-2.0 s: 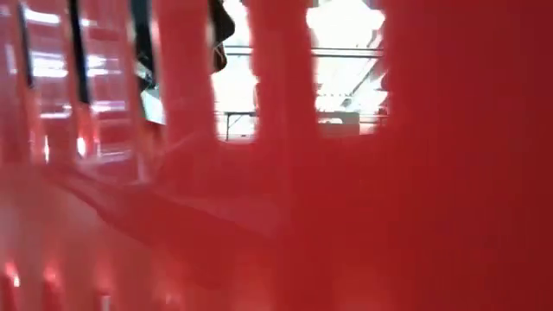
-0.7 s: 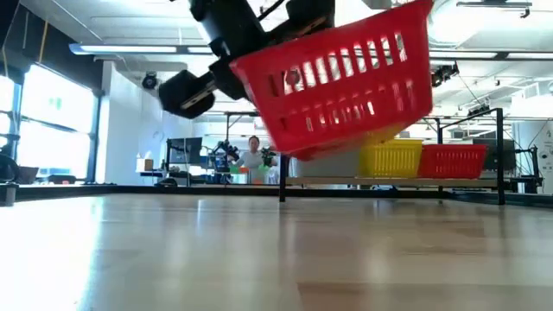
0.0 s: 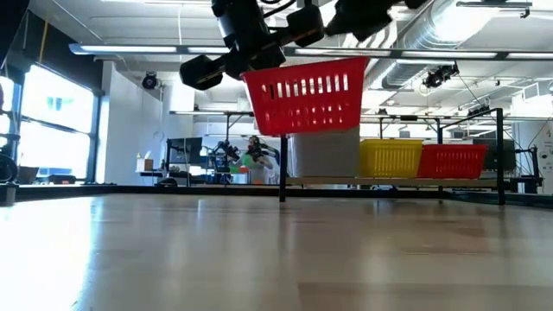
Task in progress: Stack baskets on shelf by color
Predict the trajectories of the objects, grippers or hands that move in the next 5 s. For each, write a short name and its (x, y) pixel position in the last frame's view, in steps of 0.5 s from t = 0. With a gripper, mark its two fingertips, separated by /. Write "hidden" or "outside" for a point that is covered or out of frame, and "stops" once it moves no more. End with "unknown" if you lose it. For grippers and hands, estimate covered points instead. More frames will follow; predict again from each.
red slotted plastic basket: (307, 97) (311, 108) (322, 131) (338, 140) (371, 115) (402, 89) (422, 71) (434, 81) (436, 103) (438, 124) (437, 129)
robot's left gripper: (276, 115)/(276, 115) (278, 116)/(278, 116) (286, 115)/(287, 114) (283, 115)/(295, 108) (282, 95)/(290, 88) (271, 71)/(276, 65) (268, 74)/(273, 68) (264, 80)/(269, 75) stops
robot's right gripper: (344, 35)/(330, 49) (330, 111)/(320, 117) (333, 138)/(333, 139) (347, 147)/(347, 147) (392, 132)/(392, 132) (414, 80)/(414, 80) (432, 68)/(432, 68) (450, 88)/(450, 88) (457, 123)/(457, 123) (455, 133)/(455, 133) (454, 134)/(454, 134)

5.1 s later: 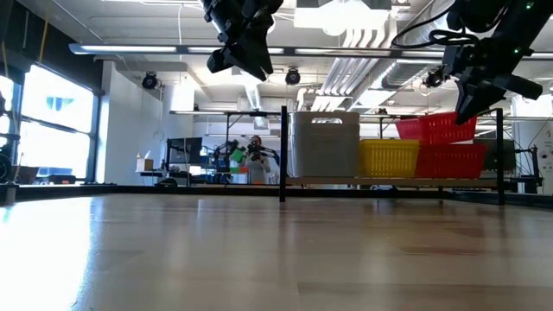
red slotted plastic basket: (436, 130) (438, 140) (446, 148) (448, 156) stops
robot's left gripper: (265, 79)/(271, 74) (265, 80)/(271, 74) (265, 80)/(271, 74) (265, 80)/(271, 74) (265, 79)/(271, 74) (266, 79)/(271, 74) (257, 58)/(261, 52) (226, 45)/(226, 36) (182, 59)/(178, 50) (164, 90)/(160, 82) (161, 105)/(156, 97)
robot's right gripper: (454, 134)/(454, 134) (453, 142)/(453, 142) (454, 142)/(451, 139) (453, 127)/(450, 126) (453, 148)/(452, 148) (457, 160)/(457, 159) (431, 117)/(434, 120) (374, 50)/(376, 59) (365, 9)/(366, 21) outside (436, 1)/(434, 13)

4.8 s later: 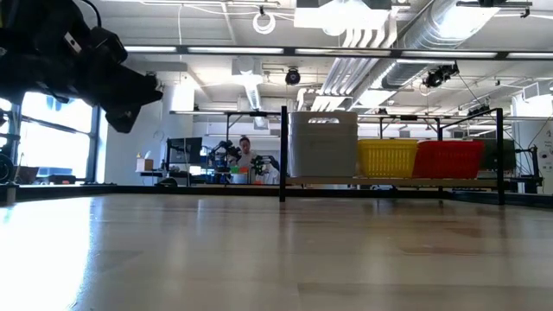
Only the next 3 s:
robot's left gripper: (163, 95)/(159, 87) (160, 109)/(155, 101) stops
robot's right gripper: outside (427, 55)/(425, 65) (419, 108)/(418, 115) (421, 128)/(420, 135) stops

